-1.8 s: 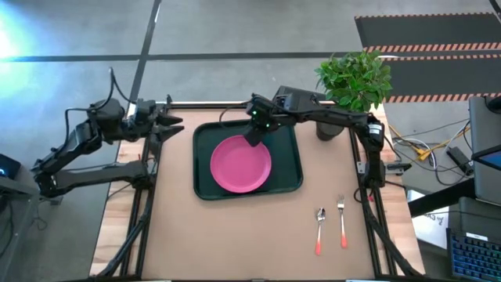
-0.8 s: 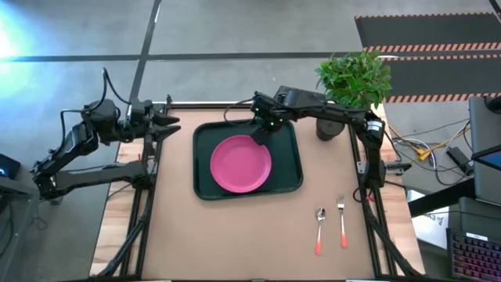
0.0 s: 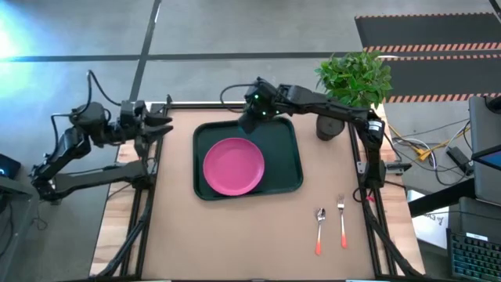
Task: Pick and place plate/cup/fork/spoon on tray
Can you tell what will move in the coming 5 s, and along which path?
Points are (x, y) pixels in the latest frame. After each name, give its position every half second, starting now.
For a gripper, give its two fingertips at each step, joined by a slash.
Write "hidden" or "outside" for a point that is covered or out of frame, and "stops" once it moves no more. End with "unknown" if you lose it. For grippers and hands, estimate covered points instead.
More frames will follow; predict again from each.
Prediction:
translucent teal cup: (247, 122) (222, 128) (218, 127) (222, 127) (223, 127) (222, 127) (214, 125) stops
robot's left gripper: (173, 120)/(174, 127) (167, 120)/(167, 127) (167, 122)/(168, 128) (168, 122)/(169, 128) (168, 122)/(169, 128) (168, 122)/(169, 128) (169, 120)/(172, 125) (195, 123)/(198, 130) (203, 121)/(204, 128) (204, 123)/(204, 130) (207, 121)/(207, 128)
robot's right gripper: (247, 114)/(247, 114) (223, 121)/(223, 121) (219, 119)/(219, 119) (227, 122)/(227, 122) (224, 121)/(225, 120) (221, 119)/(222, 117) (220, 116)/(221, 114) (238, 136)/(239, 133) (256, 141)/(257, 138) (254, 144)/(255, 141) (251, 151)/(252, 149)

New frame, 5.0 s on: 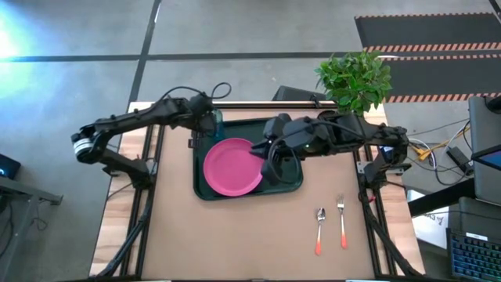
translucent teal cup: (214, 125) (211, 124) (203, 127) (204, 128) (203, 130) (203, 133) (203, 135) (202, 136) (202, 133) (201, 131) (201, 129)
robot's left gripper: (207, 121)/(207, 128) (205, 123)/(205, 123) (199, 133)/(199, 133) (201, 136)/(201, 136) (202, 133)/(202, 133) (202, 132)/(202, 134) (201, 133)/(201, 135) (200, 134)/(200, 136) (199, 129)/(199, 130) (200, 128)/(200, 130) (200, 123)/(201, 130)

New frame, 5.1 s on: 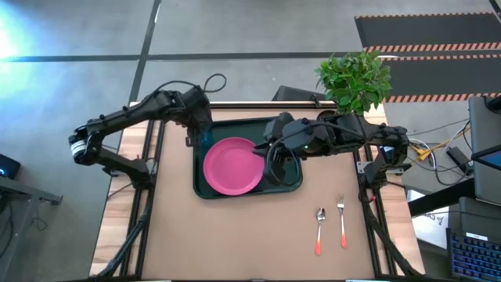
spoon with orange handle: (319, 230) (319, 230) (319, 230) (319, 230) (319, 230) hidden (319, 230) (313, 222) (300, 202) (280, 170) (269, 163)
robot's left gripper: (201, 120)/(201, 127) (182, 108)/(184, 116) (156, 106)/(159, 114) (156, 109)/(159, 116) (162, 112)/(164, 119) (157, 112)/(159, 120) (151, 113)/(154, 121) (149, 113)/(152, 121) (146, 114)/(148, 122) stops
robot's right gripper: (254, 151)/(255, 149) (279, 164)/(281, 161) (299, 213)/(301, 211) (319, 256)/(322, 256) (320, 239)/(324, 239) (312, 232)/(321, 233) (313, 231)/(320, 232) (317, 232)/(317, 232) (306, 210)/(306, 210) (280, 165)/(280, 165) (268, 166)/(268, 166)

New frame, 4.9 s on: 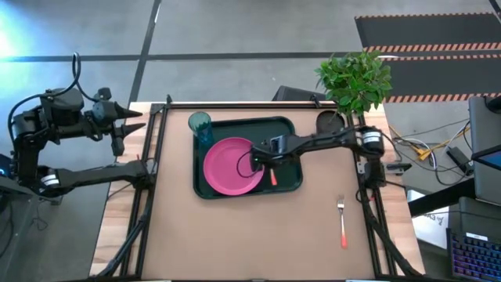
fork with orange handle: (342, 222) (342, 222) (342, 222) (342, 222) (342, 222) (342, 222) (342, 222) (341, 222) (340, 222) (333, 218) (312, 206)
robot's right gripper: (269, 163)/(269, 163) (269, 164)/(269, 164) (270, 163)/(270, 163) (269, 163)/(271, 162) (286, 174)/(289, 173) (323, 210)/(328, 210) (338, 228)/(344, 228) (341, 220)/(347, 221) (338, 222)/(343, 222) (339, 223)/(339, 223) (311, 203)/(311, 203)

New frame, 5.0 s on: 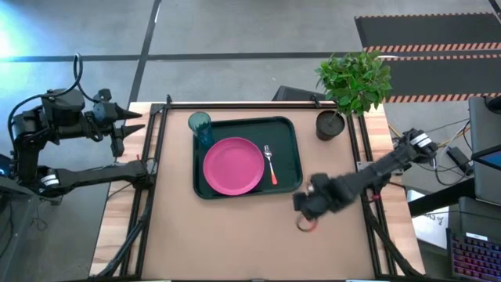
fork with orange handle: (312, 206) (290, 152) (284, 157) (282, 156) (282, 158) (283, 161) (283, 161) (283, 161) (283, 161) (283, 161) (281, 165)
robot's right gripper: (311, 203)/(311, 203) (289, 148)/(289, 148) (282, 156)/(282, 156) (281, 151)/(281, 151) (280, 158)/(280, 158) (281, 159)/(281, 159) (280, 159)/(282, 158) (266, 137)/(267, 137) (247, 104)/(247, 104) (245, 113)/(245, 113) (252, 116)/(252, 116)

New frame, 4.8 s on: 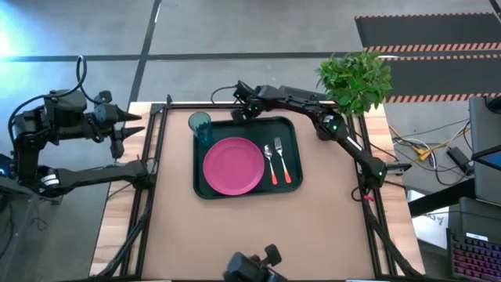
pink plate: (233, 166) (228, 173) (224, 180) (223, 181) (223, 181) (223, 181) (223, 181) (226, 184) stops
translucent teal cup: (201, 129) (200, 133) (199, 136) (199, 137) (199, 137) (199, 137) (199, 137) (201, 140) (203, 142) stops
spoon with orange handle: (270, 164) (266, 175) (261, 185) (261, 186) (261, 186) (261, 186) (261, 187) (264, 191) stops
fork with orange handle: (283, 161) (279, 172) (275, 183) (275, 184) (275, 184) (275, 184) (275, 185) (277, 188) (280, 190) stops
dark green tray: (247, 157) (243, 165) (238, 173) (238, 174) (238, 174) (238, 174) (238, 175) (241, 177) stops
robot's right gripper: (248, 113)/(248, 113) (252, 121)/(252, 121) (252, 131)/(252, 131) (251, 125)/(251, 125) (265, 177)/(265, 177) (268, 203)/(268, 203) (268, 215)/(268, 215) (278, 220)/(278, 220) (292, 222)/(292, 222) (288, 218)/(288, 218) (284, 220)/(284, 220)

